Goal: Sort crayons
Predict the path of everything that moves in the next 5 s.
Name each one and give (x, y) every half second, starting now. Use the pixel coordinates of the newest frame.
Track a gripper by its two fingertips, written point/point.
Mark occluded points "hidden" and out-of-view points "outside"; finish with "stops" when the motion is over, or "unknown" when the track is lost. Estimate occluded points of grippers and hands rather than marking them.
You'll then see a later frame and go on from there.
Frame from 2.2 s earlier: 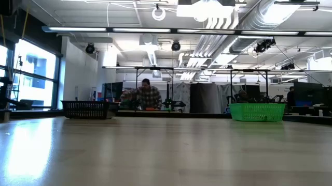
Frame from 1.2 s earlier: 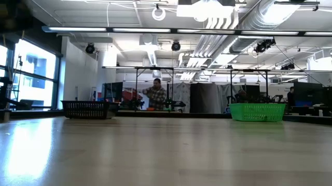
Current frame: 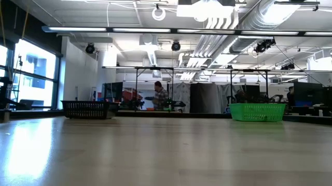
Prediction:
robot's right gripper: outside outside outside outside outside outside outside (249, 8)/(249, 8) outside outside outside

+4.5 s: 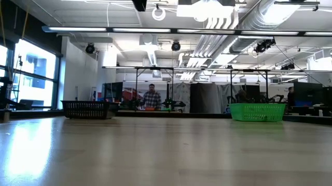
brown crayon: hidden hidden hidden hidden hidden hidden (96, 81) (104, 92) hidden hidden hidden
robot's left gripper: outside outside outside outside (134, 28)/(134, 28) (90, 62)/(91, 62) (98, 88)/(98, 89) (104, 97)/(105, 97) (103, 98)/(106, 99) (138, 75)/(141, 73) outside
robot's right gripper: outside outside outside outside outside outside outside/(241, 0) outside/(243, 4) outside/(246, 7) (326, 37)/(322, 47) outside

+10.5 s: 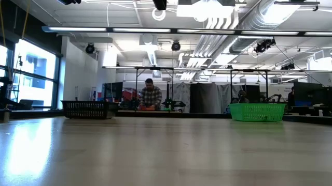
robot's left gripper: outside outside outside outside outside outside outside outside (172, 9)/(172, 8) (167, 23)/(167, 22) (150, 35)/(150, 35)
robot's right gripper: outside outside outside outside outside outside outside outside outside/(247, 6) (252, 31)/(255, 34) (255, 56)/(257, 60)

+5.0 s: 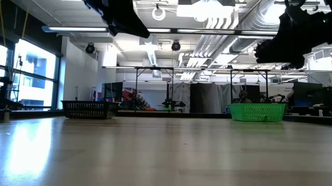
robot's left gripper: (150, 35)/(150, 35) (150, 39)/(150, 39) (150, 40)/(150, 39) (151, 38)/(151, 38) (154, 33)/(155, 33) (154, 30)/(154, 30) (153, 27)/(153, 26) (153, 22)/(153, 22) (165, 54)/(165, 53) (129, 35)/(129, 35) (109, 42)/(109, 42)
robot's right gripper: (255, 56)/(257, 60) (256, 64)/(256, 69) (257, 74)/(258, 78) (261, 75)/(261, 81) (263, 74)/(263, 81) (263, 54)/(262, 63) (267, 34)/(265, 43) (267, 35)/(265, 45) stops

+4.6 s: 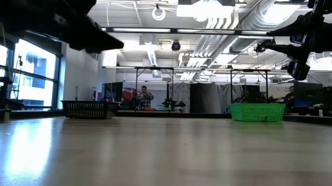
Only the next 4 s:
robot's left gripper: (124, 44)/(124, 44) (107, 39)/(107, 39) (98, 45)/(98, 45) (94, 57)/(94, 57) (94, 62)/(94, 62) (92, 52)/(92, 52) (92, 53)/(92, 53) (92, 54)/(92, 54) (91, 59)/(91, 58)

